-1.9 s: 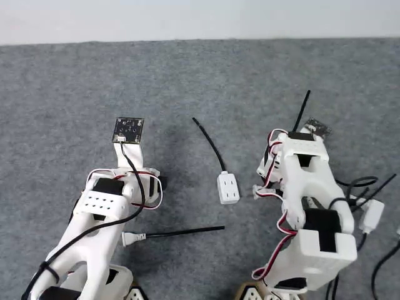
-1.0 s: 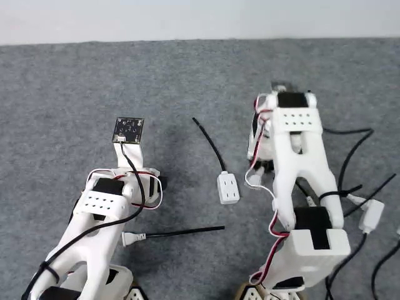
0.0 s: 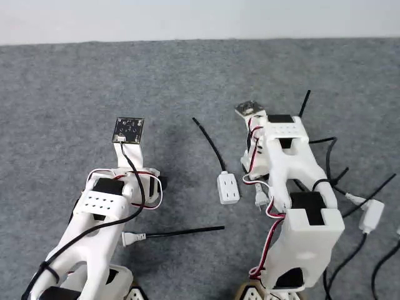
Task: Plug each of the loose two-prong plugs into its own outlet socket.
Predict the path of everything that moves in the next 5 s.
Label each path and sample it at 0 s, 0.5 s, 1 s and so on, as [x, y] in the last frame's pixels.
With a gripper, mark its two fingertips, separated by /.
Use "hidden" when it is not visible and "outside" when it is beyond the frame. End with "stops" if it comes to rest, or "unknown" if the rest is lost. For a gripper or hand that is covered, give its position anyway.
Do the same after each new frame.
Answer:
white two-prong plug with black cord: [258, 172] [261, 174] [261, 176] [262, 176] [262, 176] [262, 176] [263, 175] [264, 175] [260, 172] [236, 167] [212, 161]
left gripper: [144, 182]/[164, 182] [144, 182]/[164, 182] [144, 182]/[164, 182] [144, 182]/[164, 182] [144, 182]/[164, 182] [144, 182]/[164, 182] [144, 182]/[164, 182] [145, 183]/[166, 183] [151, 187]/[172, 191] [155, 199]/[170, 208] [159, 211]/[169, 225]
right gripper: [253, 176]/[266, 175] [254, 181]/[269, 177] [256, 193]/[268, 189] [255, 192]/[267, 188] [255, 191]/[266, 187] [255, 189]/[264, 186] [256, 191]/[265, 188] [256, 191]/[265, 188] [253, 189]/[262, 186] [233, 189]/[241, 185] [212, 189]/[219, 183]

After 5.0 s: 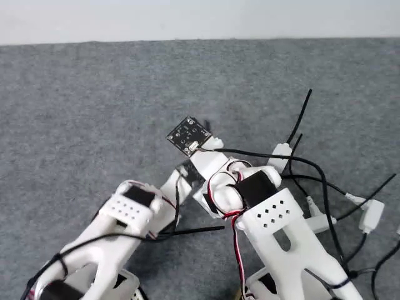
white outlet socket with black cord: hidden hidden [221, 170] [221, 170] [223, 170] [223, 170] [223, 170] [251, 153] [332, 163] [390, 191] [397, 206]
white two-prong plug with black cord: [212, 161] [226, 162] [239, 163] [244, 165] [243, 167] [247, 167] [247, 163] [285, 146] [326, 137] hidden hidden
left gripper: [159, 211]/[169, 225] [155, 203]/[165, 213] [150, 195]/[161, 201] [148, 192]/[160, 196] [148, 192]/[160, 196] [144, 192]/[156, 195] [118, 181]/[130, 181] [122, 181]/[134, 182] [136, 183]/[149, 185] [166, 180]/[181, 184] [206, 167]/[222, 174]
right gripper: [212, 189]/[219, 183] [221, 187]/[228, 182] [230, 186]/[237, 182] [234, 187]/[241, 183] [235, 189]/[242, 186] [232, 186]/[240, 182] [227, 181]/[235, 179] [261, 165]/[269, 164] [330, 175]/[337, 179] [378, 208]/[385, 216] [385, 220]/[393, 228]

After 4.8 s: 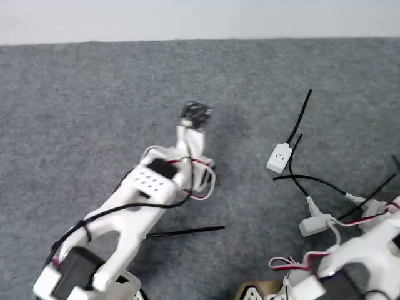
white outlet socket with black cord: [288, 141] [289, 142] [291, 142] [291, 146] [272, 139] [255, 141] [241, 149] [217, 154] [206, 169] stops
joined white plug and socket with black cords: [322, 209] [322, 209] [322, 209] [322, 209] [322, 209] [322, 209] [322, 209] [322, 209] [318, 209] [314, 209] [314, 209]
left gripper: [193, 169]/[209, 176] [225, 164]/[241, 171] [258, 158]/[273, 167] [269, 159]/[283, 169] [256, 155]/[271, 162] [242, 159]/[257, 164] [227, 168]/[242, 173] [201, 174]/[217, 180] [187, 189]/[203, 197] [182, 193]/[202, 205] [184, 189]/[205, 203]
right gripper: [385, 219]/[393, 226] [384, 221]/[394, 229] [383, 223]/[395, 233] [383, 224]/[395, 234] [382, 222]/[394, 232] [381, 221]/[393, 231] [379, 218]/[391, 228] [370, 208]/[383, 217] [317, 200]/[331, 205] [296, 204]/[311, 207] [294, 205]/[308, 208]

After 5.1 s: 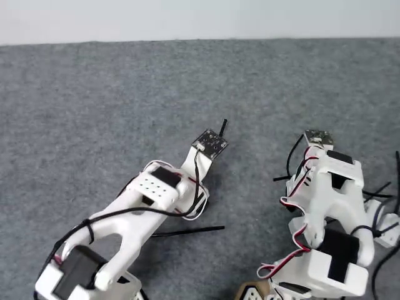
white outlet socket with black cord: [204, 171] [204, 171] [204, 171] [204, 170] [204, 170] [191, 168] [169, 166] stops
left gripper: [185, 188]/[206, 202] [185, 186]/[204, 196] [188, 192]/[209, 202] [188, 192]/[209, 202] [189, 191]/[208, 199] [175, 188]/[193, 194] [150, 182]/[168, 189] [141, 174]/[161, 179] [146, 176]/[167, 182] [124, 184]/[145, 186] [103, 192]/[122, 190]
right gripper: [294, 205]/[308, 208] [294, 205]/[308, 208] [294, 205]/[308, 208] [294, 205]/[308, 208] [294, 205]/[308, 208] [294, 205]/[308, 208] [294, 205]/[308, 208] [294, 205]/[308, 208] [284, 197]/[298, 199] [257, 211]/[266, 207] [230, 225]/[234, 215]

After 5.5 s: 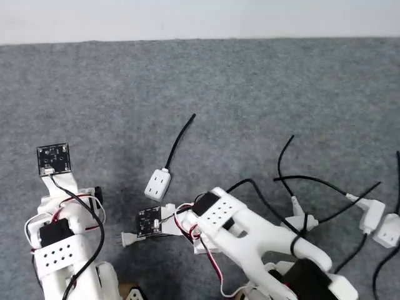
white two-prong plug with black cord: [162, 234] [164, 234] [178, 223] [214, 191] [213, 180] [212, 176] [212, 175] [210, 175] [218, 172] [239, 166] [241, 170]
right gripper: [203, 239]/[202, 223] [204, 233]/[204, 227] [216, 226]/[216, 219] [250, 187]/[252, 181] [246, 161]/[251, 155] [220, 154]/[229, 154] [206, 162]/[215, 166] [206, 171]/[214, 174] [214, 172]/[222, 173] [234, 167]/[242, 164] [236, 163]/[244, 160]

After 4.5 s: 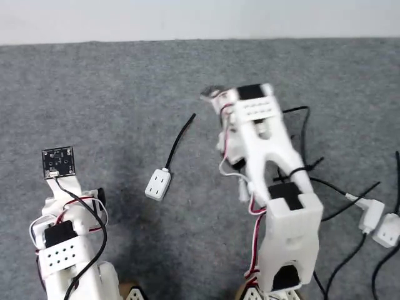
left gripper: [84, 202]/[103, 197] [84, 202]/[103, 197] [84, 202]/[103, 197] [84, 202]/[103, 197] [84, 202]/[103, 197] [84, 202]/[103, 197] [84, 202]/[103, 197] [84, 202]/[103, 197] [96, 201]/[116, 198] [138, 180]/[161, 183] [149, 182]/[177, 191]
right gripper: [234, 167]/[242, 164] [236, 163]/[244, 160] [246, 159]/[259, 157] [247, 178]/[263, 179] [234, 192]/[249, 197] [232, 182]/[249, 187] [231, 177]/[247, 182] [231, 179]/[243, 181] [231, 179]/[241, 181] [232, 186]/[242, 186] [235, 184]/[246, 184]

